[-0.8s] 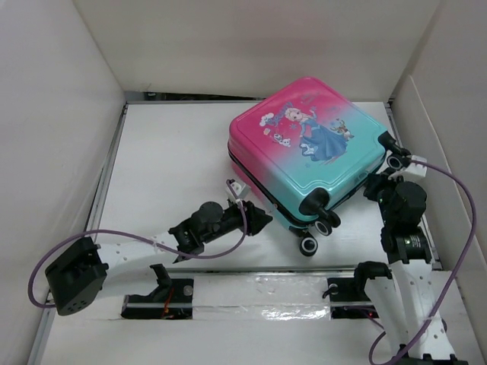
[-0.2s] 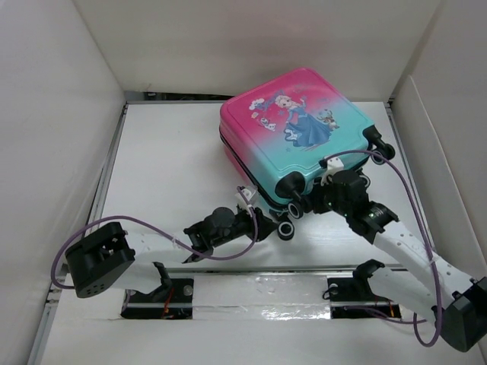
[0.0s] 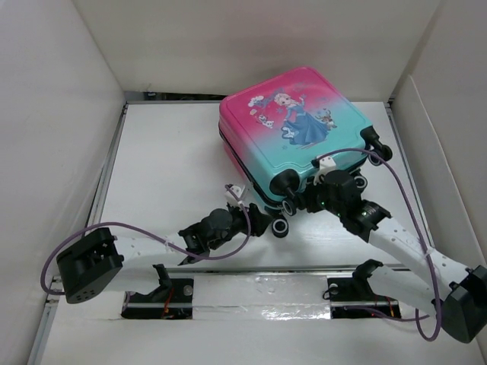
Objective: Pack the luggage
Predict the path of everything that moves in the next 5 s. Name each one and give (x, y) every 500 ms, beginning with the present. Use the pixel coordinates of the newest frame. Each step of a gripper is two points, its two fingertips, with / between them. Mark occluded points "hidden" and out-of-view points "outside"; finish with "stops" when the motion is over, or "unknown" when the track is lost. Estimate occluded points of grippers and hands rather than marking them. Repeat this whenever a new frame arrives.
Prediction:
pink and teal suitcase: (296, 141) (294, 139) (292, 136) stops
robot's left gripper: (260, 211)/(270, 216) (253, 210)/(262, 212) (264, 203)/(272, 205) (255, 203)/(263, 204) (249, 202)/(256, 202) (249, 197)/(256, 198) (252, 195)/(255, 196) (253, 196)/(253, 196) (253, 196)/(253, 196) (251, 195)/(251, 195) (242, 193)/(242, 193)
robot's right gripper: (298, 196)/(298, 196) (284, 190)/(284, 190) (278, 193)/(278, 193) (262, 188)/(262, 188) (274, 194)/(283, 188) (293, 191)/(294, 190) (295, 190)/(296, 190) (274, 204)/(294, 190) (257, 201)/(279, 188) (252, 189)/(269, 182) (260, 194)/(278, 187)

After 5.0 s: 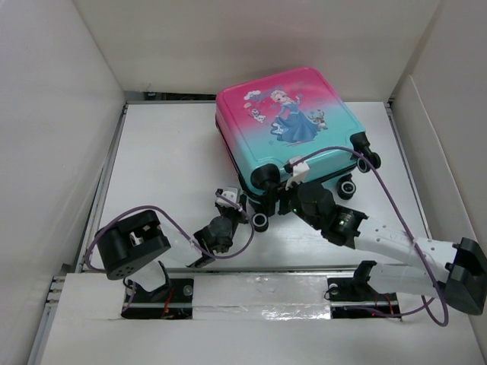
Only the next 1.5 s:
robot's left gripper: (242, 193)/(242, 193) (231, 182)/(231, 182) (188, 176)/(207, 168) (183, 175)/(202, 169)
robot's right gripper: (260, 195)/(278, 187) (265, 208)/(281, 198) (252, 203)/(252, 203) (275, 185)/(301, 170)

